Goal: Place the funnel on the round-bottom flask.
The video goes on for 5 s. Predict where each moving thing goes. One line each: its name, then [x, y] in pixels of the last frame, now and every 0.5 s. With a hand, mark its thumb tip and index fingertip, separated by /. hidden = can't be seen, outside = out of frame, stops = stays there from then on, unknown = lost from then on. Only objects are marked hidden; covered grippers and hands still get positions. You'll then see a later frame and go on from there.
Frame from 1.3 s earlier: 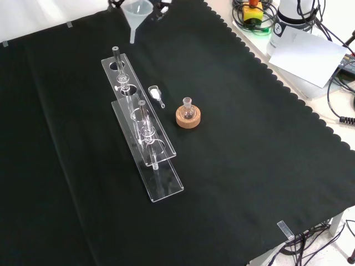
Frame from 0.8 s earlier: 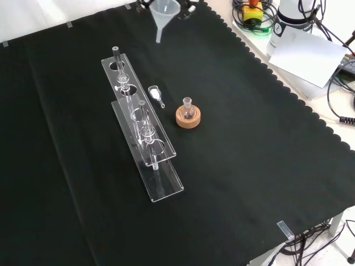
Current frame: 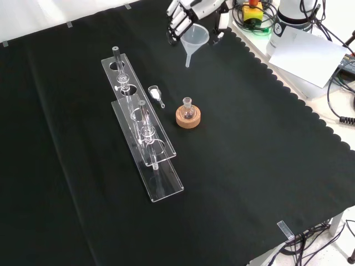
translucent plastic funnel: [194, 41] [195, 52] [195, 63] [195, 69] [193, 72] [191, 75] [190, 77] [190, 79] [190, 83] stops
white five-fingered robot hand: [214, 43]/[174, 43] [214, 53]/[175, 56] [214, 64]/[176, 69] [212, 70]/[175, 75] [211, 72]/[173, 78] [209, 75]/[172, 81] [208, 77]/[171, 84] [209, 78]/[170, 86] [209, 82]/[171, 90] [207, 82]/[170, 89] [206, 82]/[169, 89]

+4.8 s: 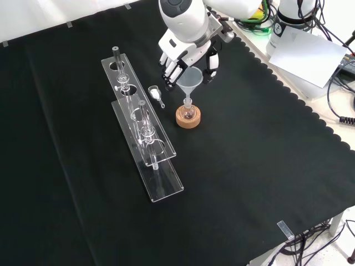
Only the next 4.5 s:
white five-fingered robot hand: [206, 82]/[169, 89] [205, 83]/[168, 89] [206, 85]/[169, 92] [204, 86]/[168, 93] [204, 86]/[167, 93] [205, 86]/[168, 93] [207, 84]/[169, 92] [206, 84]/[168, 92] [207, 83]/[164, 91] [211, 78]/[165, 83]

